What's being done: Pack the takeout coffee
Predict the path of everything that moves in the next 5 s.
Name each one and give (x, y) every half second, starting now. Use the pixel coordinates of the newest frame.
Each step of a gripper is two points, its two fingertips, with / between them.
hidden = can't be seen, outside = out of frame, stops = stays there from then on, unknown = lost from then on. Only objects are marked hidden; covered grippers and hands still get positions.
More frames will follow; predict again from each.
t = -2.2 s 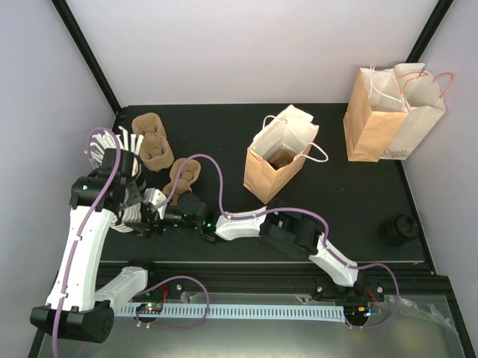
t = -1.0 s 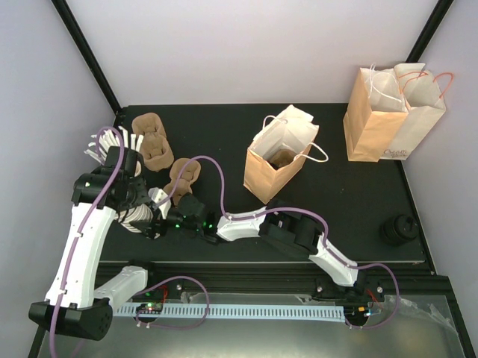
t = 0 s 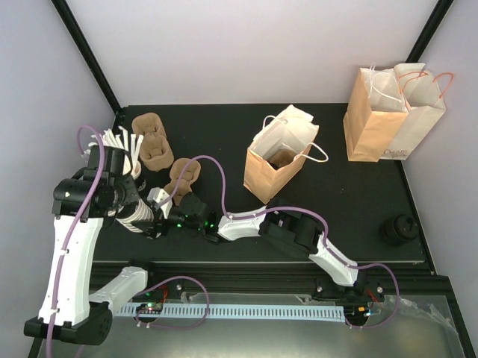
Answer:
black paper coffee cup: (128, 201) (119, 195) (110, 189) (115, 183) (153, 180) (193, 194) (230, 212) (245, 217) (248, 218) stops
left gripper: (132, 195)/(137, 202) (122, 188)/(127, 195) (113, 181)/(117, 188) (115, 174)/(119, 182) (153, 172)/(152, 179) (194, 187)/(190, 192) (234, 206)/(227, 208) (255, 219)/(248, 223) (269, 226)/(260, 235) (243, 201)/(236, 216) (227, 191)/(220, 204)
right gripper: (135, 225)/(143, 211) (136, 224)/(144, 210) (137, 223)/(145, 210) (140, 225)/(150, 207) (168, 233)/(178, 204) (215, 233)/(221, 208) (266, 229)/(268, 214) (287, 228)/(288, 210) (296, 219)/(298, 198) (325, 196)/(331, 181) (340, 187)/(345, 173)

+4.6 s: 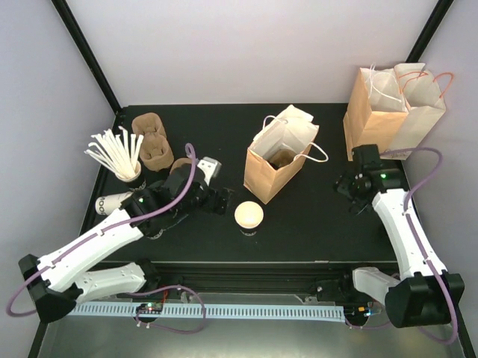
left gripper: (232, 192)/(227, 208) (226, 191)/(217, 203) (228, 192)/(220, 203) stops
right gripper: (335, 189)/(341, 176) (341, 186)/(347, 172) (372, 193)/(375, 180) (389, 200)/(391, 188) (393, 209)/(396, 197) (394, 209)/(397, 197) (392, 205)/(395, 193) (381, 197)/(384, 185) (383, 193)/(386, 181) (395, 204)/(397, 192) (400, 213)/(403, 200)

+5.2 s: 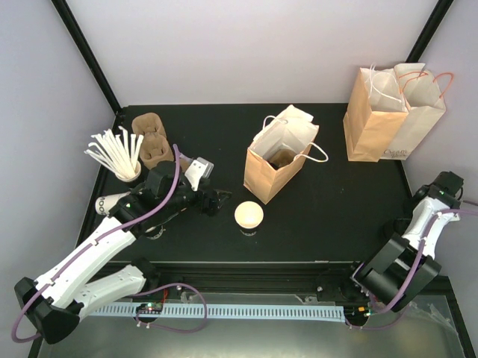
black cup lid: (404, 227) (404, 227) (404, 227) (397, 225) (387, 223) (383, 222) (383, 221) (381, 221) (379, 218) (374, 208) (345, 204)
stack of black lids: (398, 230) (398, 230) (398, 230) (390, 229) (381, 227) (376, 226) (376, 226) (374, 226) (372, 226) stops
right gripper: (402, 216)/(405, 204) (401, 216)/(404, 203) (400, 216)/(403, 203) (394, 215)/(395, 201) (385, 213)/(385, 199) (381, 211)/(379, 197) (378, 211)/(376, 197) (375, 210)/(371, 195) (373, 208)/(368, 194) (368, 202)/(364, 189) (339, 207)/(336, 195)

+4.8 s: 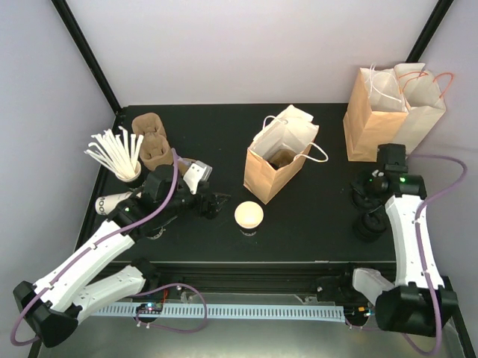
black cup lid: (364, 196) (308, 221) (287, 231) (281, 229) (264, 223) (249, 217) hidden hidden hidden hidden hidden
left gripper: (231, 196)/(222, 207) (230, 200)/(223, 210) (230, 198)/(224, 209) (232, 198)/(225, 208) (229, 202)/(224, 210) (226, 205)/(223, 212) stops
right gripper: (357, 196)/(353, 185) (303, 229)/(301, 213) (291, 247)/(289, 229) (286, 246)/(283, 231) (269, 242)/(265, 227) (254, 237)/(248, 222) (251, 236)/(243, 223) (249, 236)/(238, 224) (247, 236)/(234, 224) (244, 235)/(230, 222) (248, 228)/(236, 212)

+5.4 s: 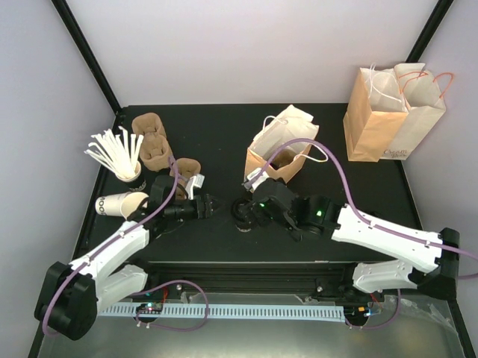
brown paper bag with white handles: (280, 154) (280, 154) (265, 145) (263, 143) (258, 140) (252, 137) (246, 134) (235, 130) stops
left gripper: (223, 203)/(221, 210) (222, 206)/(218, 213) (221, 210)/(217, 217) (224, 195)/(221, 202) (225, 174)/(223, 181) (225, 149)/(223, 156) (225, 124)/(223, 131) (217, 112)/(215, 117) stops
right gripper: (251, 223)/(240, 204) (262, 209)/(259, 188) (247, 187)/(241, 168) (249, 185)/(243, 164) (247, 183)/(241, 163) (242, 182)/(236, 163) (237, 180)/(231, 163) (230, 177)/(224, 163) stops

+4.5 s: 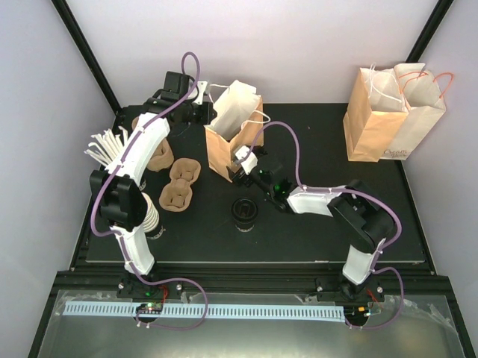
left gripper: (217, 112)/(216, 117) (217, 112)/(216, 117) (198, 112)/(204, 119) (176, 111)/(191, 122) (156, 113)/(178, 127) (162, 117)/(184, 133) (174, 126)/(188, 146) (183, 168)/(187, 182) (211, 199)/(208, 209) (223, 209)/(218, 217) (223, 214)/(217, 221)
right gripper: (232, 181)/(227, 167) (230, 179)/(225, 166) (242, 180)/(237, 163) (255, 182)/(249, 160) (268, 184)/(262, 157) (274, 184)/(269, 157) (277, 187)/(271, 160) (268, 198)/(261, 173) (248, 222)/(240, 199) (239, 228)/(230, 207) (240, 229)/(232, 207)

